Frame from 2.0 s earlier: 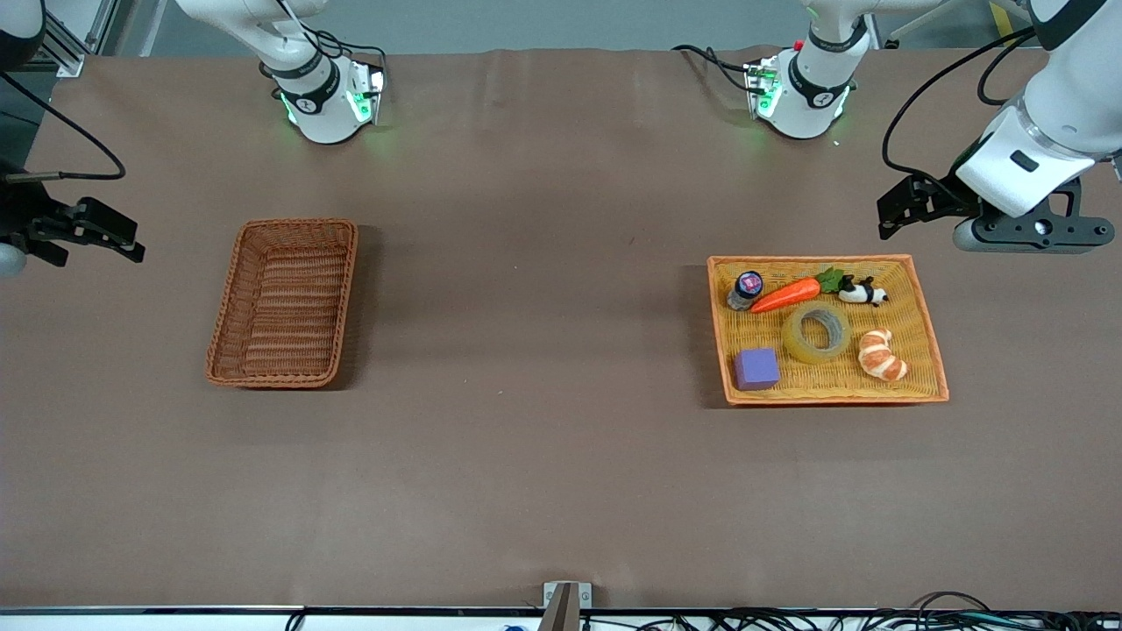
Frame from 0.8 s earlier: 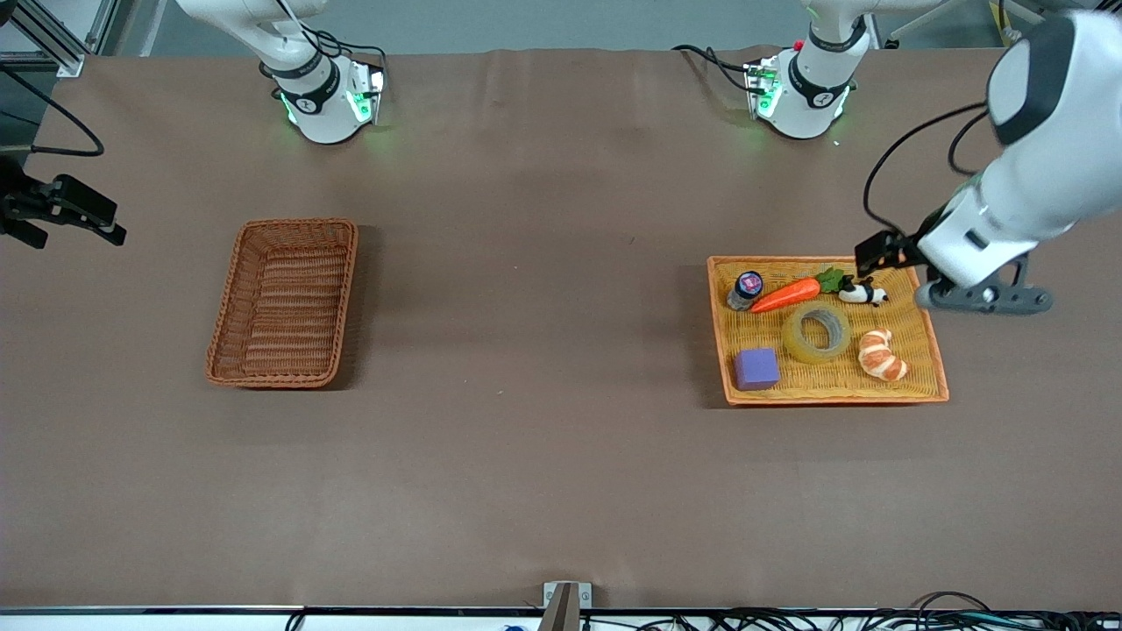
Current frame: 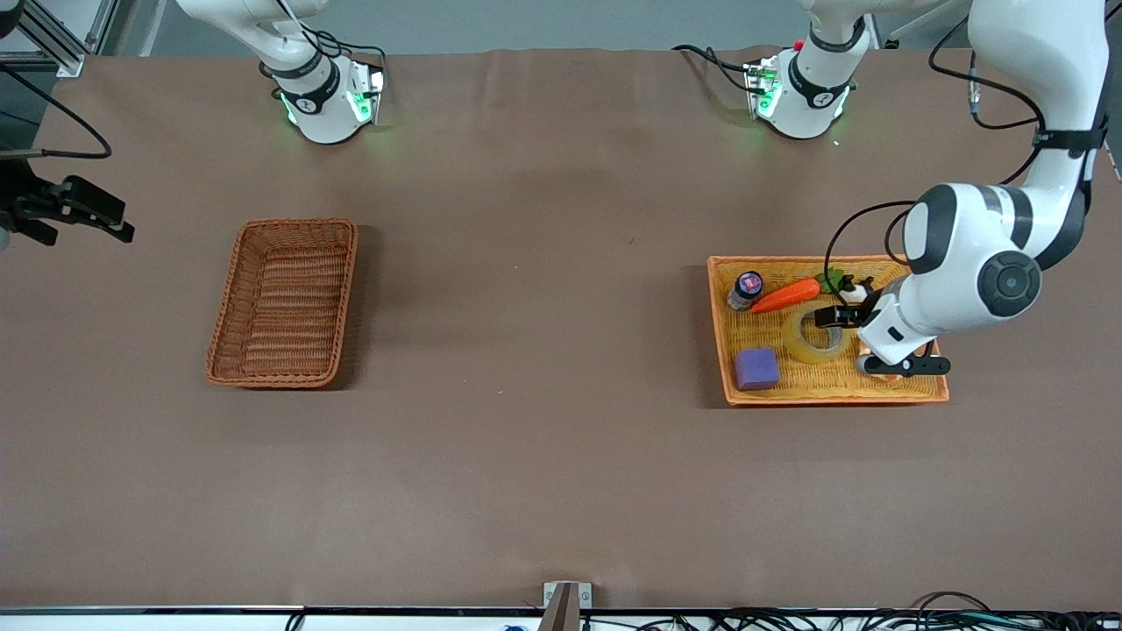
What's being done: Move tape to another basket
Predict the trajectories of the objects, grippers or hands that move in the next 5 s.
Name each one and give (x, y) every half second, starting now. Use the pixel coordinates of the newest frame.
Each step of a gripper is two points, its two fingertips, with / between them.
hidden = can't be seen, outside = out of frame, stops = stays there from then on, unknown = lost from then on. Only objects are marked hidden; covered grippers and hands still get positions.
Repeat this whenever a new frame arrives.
yellow tape roll: (815, 331) (815, 331) (815, 331) (817, 334) (821, 340) (824, 346) (752, 337) (620, 317) (525, 305) (517, 310) (510, 314)
robot's left gripper: (820, 322)/(870, 323) (814, 327)/(861, 327) (809, 326)/(855, 327) (813, 329)/(853, 329) (832, 340)/(842, 340) (851, 352)/(863, 352) (766, 335)/(778, 336) (610, 314)/(622, 314) (531, 306)/(542, 306) (512, 305)/(539, 306) (538, 305)/(590, 303)
robot's right gripper: (58, 238)/(129, 236) (63, 251)/(133, 248) (72, 252)/(142, 248) (73, 252)/(143, 248) (75, 252)/(145, 248) (74, 252)/(144, 248) (74, 252)/(144, 248) (74, 252)/(144, 248) (81, 261)/(150, 257) (105, 266)/(171, 262) (227, 290)/(285, 282)

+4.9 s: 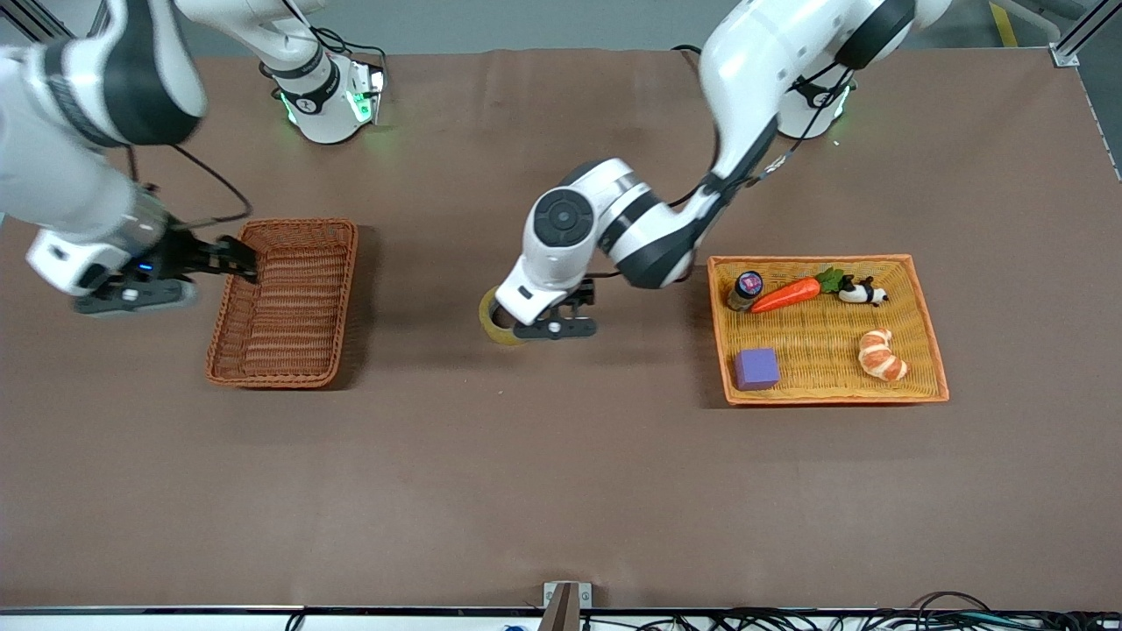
yellow tape roll: (510, 314) (510, 314) (510, 314) (510, 314) (510, 314) (455, 314) (362, 314) (269, 314) (271, 306) (279, 306) (286, 308)
robot's left gripper: (518, 305)/(567, 304) (647, 306)/(706, 305) (799, 257)/(861, 257) (836, 232)/(905, 234) (842, 234)/(913, 238) (850, 240)/(920, 242) (851, 234)/(920, 236) (859, 235)/(928, 236) (860, 232)/(929, 233) (859, 233)/(928, 234) (873, 237)/(942, 236)
robot's right gripper: (190, 286)/(250, 277) (369, 284)/(422, 279) (464, 293)/(509, 292) (462, 311)/(505, 312) (473, 316)/(500, 316) (472, 317)/(482, 318) (385, 323)/(398, 324) (229, 317)/(242, 316) (238, 309)/(249, 308) (258, 309)/(271, 308) (218, 326)/(267, 322)

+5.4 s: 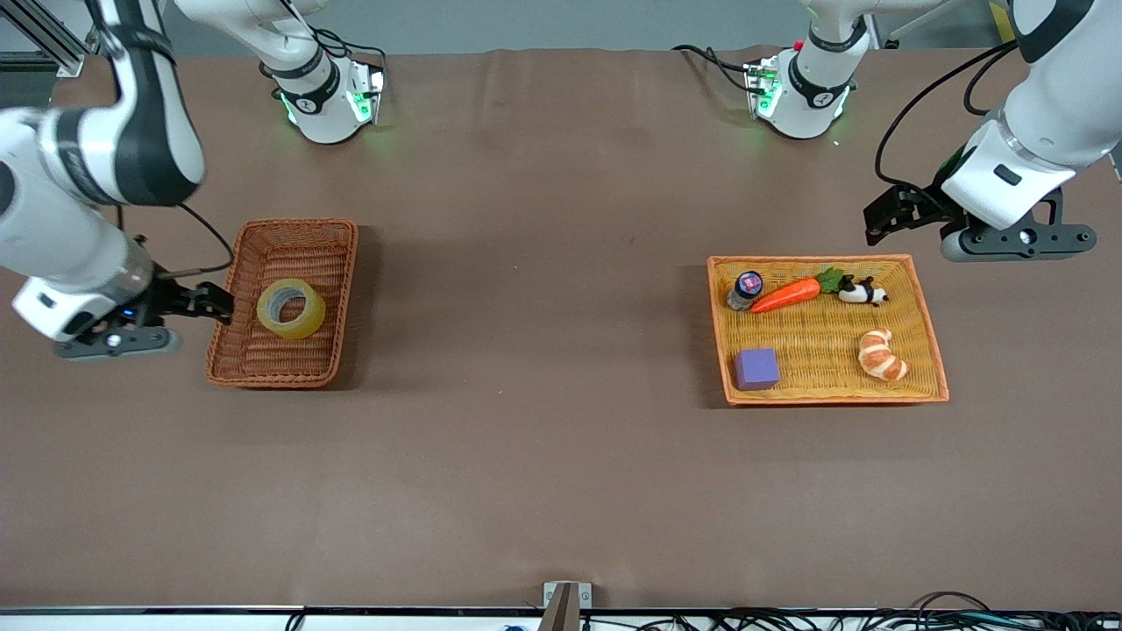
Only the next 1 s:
robot's right gripper: (161, 325)/(223, 318) (66, 282)/(141, 278) (57, 247)/(131, 245)

